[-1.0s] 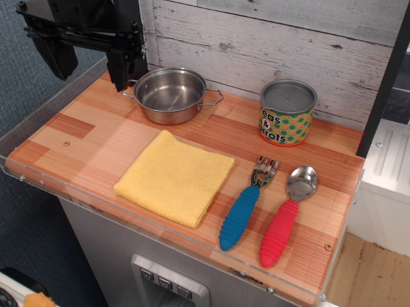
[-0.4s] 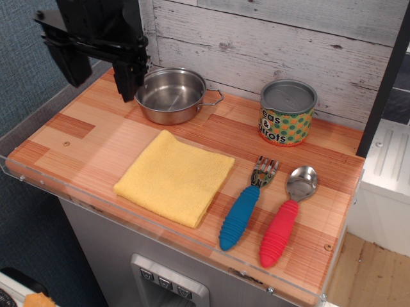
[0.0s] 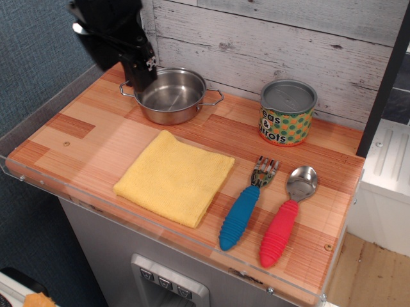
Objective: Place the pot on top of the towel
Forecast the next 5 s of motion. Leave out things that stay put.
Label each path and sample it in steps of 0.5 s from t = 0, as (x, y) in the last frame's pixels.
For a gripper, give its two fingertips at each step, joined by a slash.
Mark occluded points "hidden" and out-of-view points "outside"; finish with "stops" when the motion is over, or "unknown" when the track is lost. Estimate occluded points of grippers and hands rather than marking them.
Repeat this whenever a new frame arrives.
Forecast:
small silver pot: (170, 96) (170, 96) (170, 96) (170, 96) (170, 96) (169, 95) (163, 91) (147, 78) (143, 90) (154, 121) (174, 145)
black robot gripper: (108, 69)/(142, 90) (141, 69)/(166, 92) (163, 86)/(185, 111) (169, 102)/(190, 126) (176, 113)/(191, 130) (180, 117)/(185, 122) (171, 107)/(176, 113) (159, 98)/(163, 103) (157, 116)/(161, 122) (166, 148)/(170, 155) (183, 174)/(186, 181)

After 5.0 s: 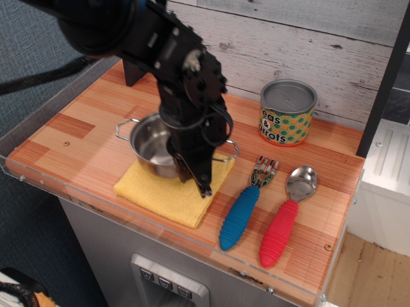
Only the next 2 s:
small silver pot: (174, 145) (179, 159) (179, 164) stops
black robot gripper: (183, 174)/(186, 181) (185, 188)/(189, 195) (184, 196)/(188, 203) (174, 157)/(189, 174) (164, 119)/(189, 145)

